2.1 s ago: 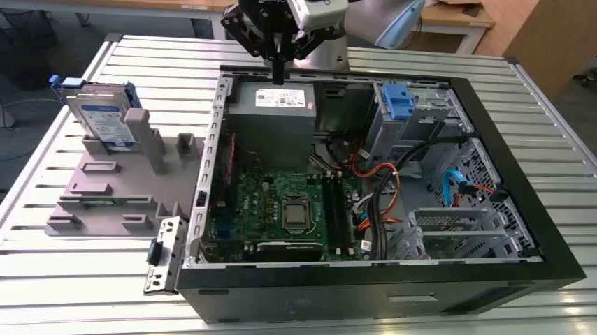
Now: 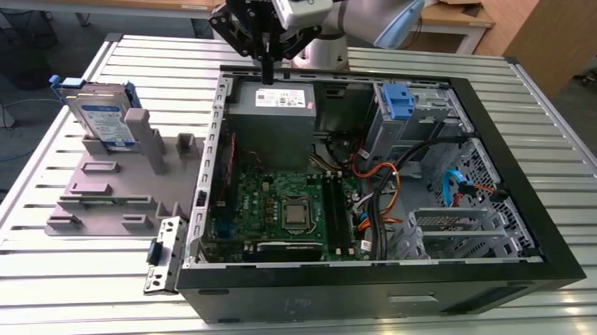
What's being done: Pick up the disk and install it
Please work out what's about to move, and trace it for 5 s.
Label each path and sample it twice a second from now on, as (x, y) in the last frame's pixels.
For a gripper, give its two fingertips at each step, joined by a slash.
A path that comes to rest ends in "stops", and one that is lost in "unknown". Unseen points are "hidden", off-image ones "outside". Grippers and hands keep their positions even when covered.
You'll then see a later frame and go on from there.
black robot gripper: (265, 84)/(271, 84) (256, 84)/(261, 84) (246, 84)/(252, 84) (242, 84)/(248, 84) (240, 84)/(245, 84) (237, 84)/(242, 84) (231, 83)/(237, 83) (225, 83)/(231, 83) (221, 83)/(227, 83) stops

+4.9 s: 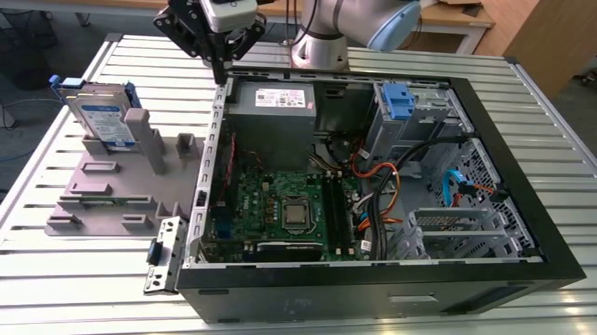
black robot gripper: (218, 83)/(224, 83) (217, 83)/(223, 83) (216, 84)/(221, 83) (215, 84)/(220, 84) (213, 84)/(219, 84) (211, 84)/(218, 84) (210, 84)/(216, 84) (209, 84)/(215, 84) (207, 84)/(213, 84) stops

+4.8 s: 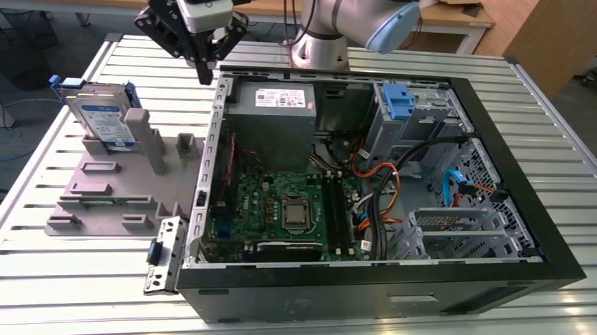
black robot gripper: (202, 84)/(209, 84) (202, 84)/(208, 84) (201, 84)/(207, 84) (197, 84)/(204, 84) (188, 84)/(195, 84) (176, 84)/(183, 85) (163, 83)/(169, 84) (150, 82)/(157, 83) (141, 80)/(147, 80) (132, 78)/(138, 79) (125, 77)/(131, 78)

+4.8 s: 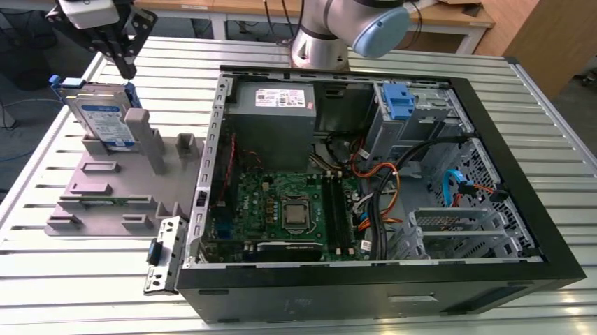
black robot gripper: (126, 77)/(132, 78) (123, 78)/(129, 78) (121, 78)/(127, 78) (119, 78)/(125, 79) (118, 79)/(124, 80) (115, 79)/(121, 80) (112, 79)/(118, 80) (105, 80)/(111, 81) (99, 80)/(104, 81) (92, 81)/(97, 82) (87, 81)/(92, 82)

